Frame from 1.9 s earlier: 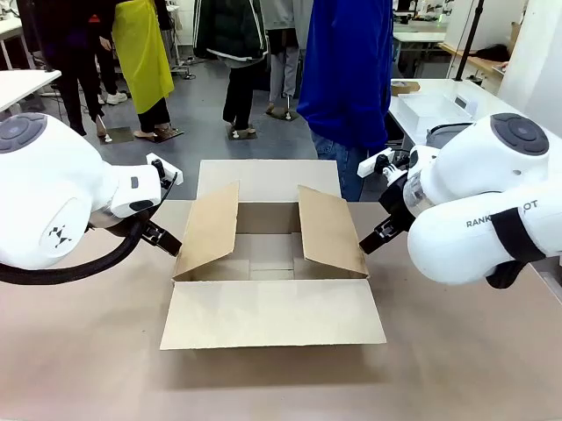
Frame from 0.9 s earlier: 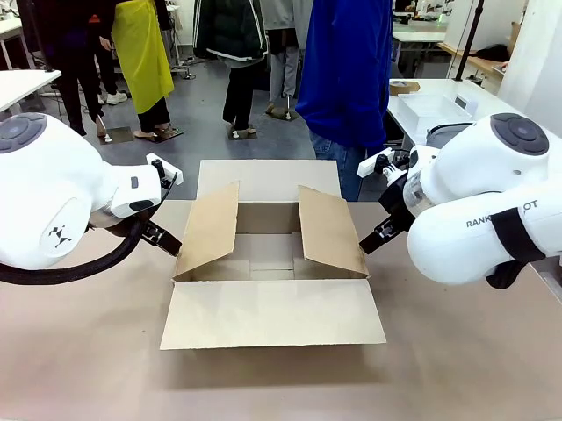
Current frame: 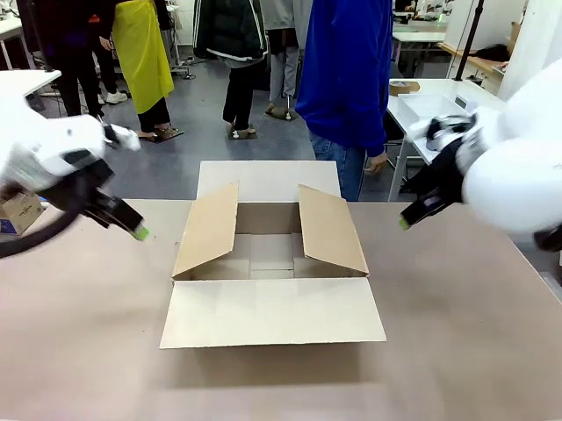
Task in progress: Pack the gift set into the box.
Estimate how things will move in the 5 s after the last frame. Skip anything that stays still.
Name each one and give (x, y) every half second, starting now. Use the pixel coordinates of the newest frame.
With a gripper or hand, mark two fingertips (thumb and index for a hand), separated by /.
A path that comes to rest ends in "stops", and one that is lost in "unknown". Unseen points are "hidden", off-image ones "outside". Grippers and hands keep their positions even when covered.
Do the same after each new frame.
hand on the left: (366, 170)/(374, 174) (381, 152)/(387, 153) (444, 115)/(458, 112) (470, 147)/(494, 134) (469, 144)/(492, 131) outside outside outside outside outside outside
robot's left gripper: (144, 239)/(113, 225) (49, 177)/(39, 198) outside outside (97, 129)/(83, 160) (149, 141)/(131, 168) (157, 138)/(137, 163) (272, 213)/(236, 218) (272, 213)/(235, 218) (243, 213)/(198, 210) (250, 217)/(206, 210)
robot's right gripper: (435, 210)/(402, 226) (518, 205)/(494, 180) outside outside (448, 180)/(420, 157) (363, 228)/(326, 213) stops

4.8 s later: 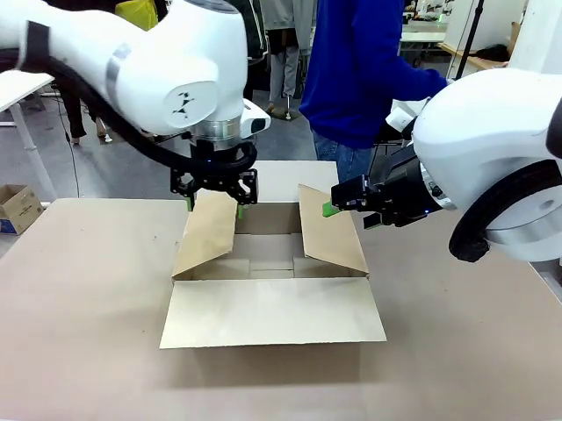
robot's left gripper: (238, 216)/(192, 208) (253, 217)/(208, 212) (236, 228)/(192, 221) (229, 219)/(184, 213) (196, 194)/(148, 191) (151, 200)/(101, 206) (147, 218)/(100, 230) (147, 211)/(98, 221) stops
robot's right gripper: (364, 226)/(326, 212) (364, 226)/(326, 212) (364, 226)/(326, 212) (364, 226)/(326, 212) (364, 226)/(326, 212) (364, 226)/(326, 212) (364, 226)/(326, 212) (363, 227)/(324, 214) (357, 229)/(316, 221) (357, 229)/(316, 221) (355, 231)/(313, 232)

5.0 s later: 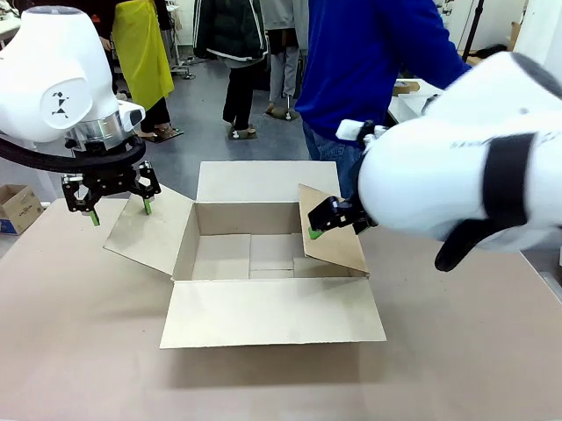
white plastic basket: (436, 111) hidden hidden hidden hidden hidden (423, 82) (408, 93) (384, 106) (363, 116) (329, 120)
gray zippered pencil case: (441, 108) hidden hidden hidden hidden hidden (436, 74) (422, 85) (400, 99) (374, 112) (333, 117)
small white rectangular case: hidden hidden hidden hidden hidden hidden (411, 74) (394, 84) (374, 96) (354, 105) (328, 106)
hand on the left: outside outside outside outside outside outside (412, 81)/(413, 90) (380, 90)/(382, 102) (347, 96)/(350, 112) (316, 99)/(317, 117) (280, 97)/(270, 112)
hand on the right: outside outside outside outside outside outside (419, 64)/(431, 65) (415, 72)/(426, 74) (405, 82)/(417, 85) (393, 96)/(406, 99) (375, 105)/(385, 113)
robot's right gripper: (355, 231)/(313, 232) (348, 203)/(302, 214) (317, 224)/(274, 232) (343, 220)/(302, 230) (358, 207)/(316, 217) (391, 191)/(345, 197) (411, 212)/(369, 209) stops

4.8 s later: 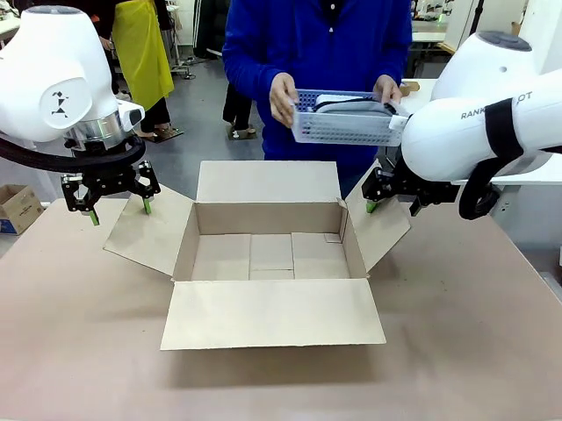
white plastic basket: (348, 118) (300, 123) (268, 173) (264, 240) (266, 252) stops
gray zippered pencil case: (353, 114) (303, 121) (273, 175) (270, 250) (272, 267) stops
small white rectangular case: (342, 104) (307, 108) (276, 154) (268, 223) (269, 241) stops
red and black pen: hidden (254, 118) (224, 174) (211, 244) (211, 261) stops
hand on the left: (297, 99)/(292, 118) (256, 95)/(237, 103) (212, 146)/(197, 153) (204, 214)/(188, 230) (210, 232)/(189, 250) (267, 134)/(268, 143) outside outside outside outside (155, 175)/(168, 189)
hand on the right: (385, 102)/(398, 103) (360, 109)/(367, 128) (335, 149)/(345, 164) (328, 211)/(340, 222) (322, 231)/(343, 250) (296, 143)/(296, 153) (319, 169)/(321, 176) (342, 195)/(347, 200) (344, 196)/(354, 200) (345, 198)/(361, 199) (342, 202)/(358, 204)
robot's left gripper: (147, 212)/(98, 222) (147, 212)/(98, 222) (147, 212)/(98, 222) (147, 212)/(98, 222) (147, 212)/(98, 222) (148, 205)/(100, 217) (23, 149)/(1, 192) (5, 169)/outside outside stops
robot's right gripper: (411, 214)/(371, 209) (411, 214)/(371, 209) (411, 214)/(371, 209) (411, 214)/(371, 209) (411, 214)/(371, 209) (412, 208)/(372, 200) (559, 190)/(550, 139) (560, 251)/(559, 200) outside outside outside

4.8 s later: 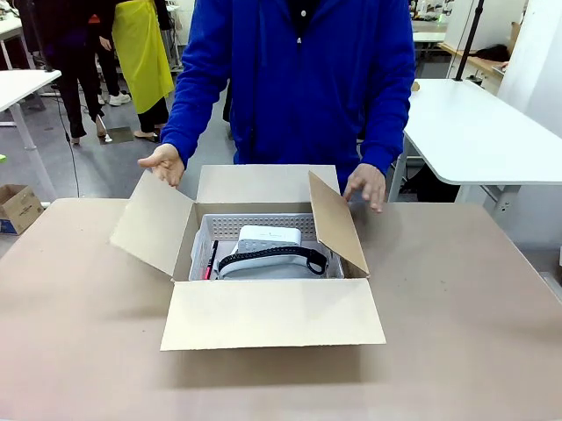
brown cardboard box: (263, 256) (268, 264) (271, 267) (270, 263) (270, 259) (273, 261) (275, 268) (270, 268) stops
hand on the left: (139, 162)/(156, 178) (179, 195)/(185, 205) (205, 220)/(202, 230) (207, 231)/(198, 252) (209, 243)/(195, 273) (225, 226)/(203, 251) (246, 197)/(215, 211) (246, 197)/(215, 210) (245, 197)/(213, 216) stops
hand on the right: (345, 199)/(365, 199) (337, 207)/(348, 211) (322, 212)/(329, 217) (297, 210)/(309, 213) (272, 208)/(289, 209) (286, 218)/(307, 228) (317, 233)/(340, 256) (314, 227)/(337, 251) (309, 203)/(331, 227) stops
robot's left gripper: (1, 164)/outside (1, 164)/outside (1, 164)/outside (1, 164)/outside (1, 164)/outside (1, 164)/outside (1, 164)/outside (1, 164)/outside (92, 154)/(94, 195) (176, 181)/(176, 215) (204, 196)/(209, 209)
robot's right gripper: outside outside outside outside outside outside outside outside (471, 240)/(461, 205) (390, 245)/(375, 231) (333, 212)/(322, 213)

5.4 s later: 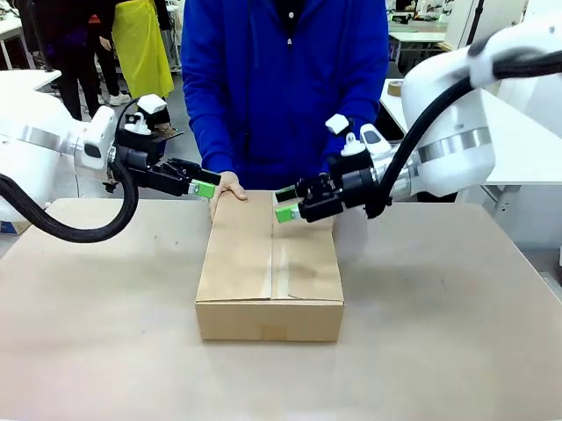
hand on the left: (245, 197)/(213, 218) (245, 197)/(213, 218) (245, 197)/(213, 218) (245, 197)/(213, 218) (245, 197)/(213, 217) (245, 197)/(213, 217) (240, 193)/(215, 201) (265, 191)/(251, 198) (293, 184)/(286, 197) (321, 168)/(315, 177) (333, 160)/(327, 168)
hand on the right: (309, 203)/(331, 226) (309, 203)/(331, 226) (309, 203)/(331, 226) (309, 203)/(331, 226) (310, 203)/(331, 225) (310, 203)/(331, 225) (315, 197)/(330, 205) (316, 191)/(328, 196) (341, 167)/(347, 172) (374, 110)/(382, 108) (392, 87)/(407, 84)
robot's left gripper: (214, 192)/(221, 180) (215, 196)/(221, 182) (233, 227)/(240, 194) (245, 239)/(251, 204) (246, 252)/(253, 219) stops
robot's right gripper: (277, 201)/(277, 216) (280, 205)/(281, 222) (280, 204)/(283, 235) (289, 210)/(289, 238) (293, 221)/(292, 247) (292, 217)/(290, 241) stops

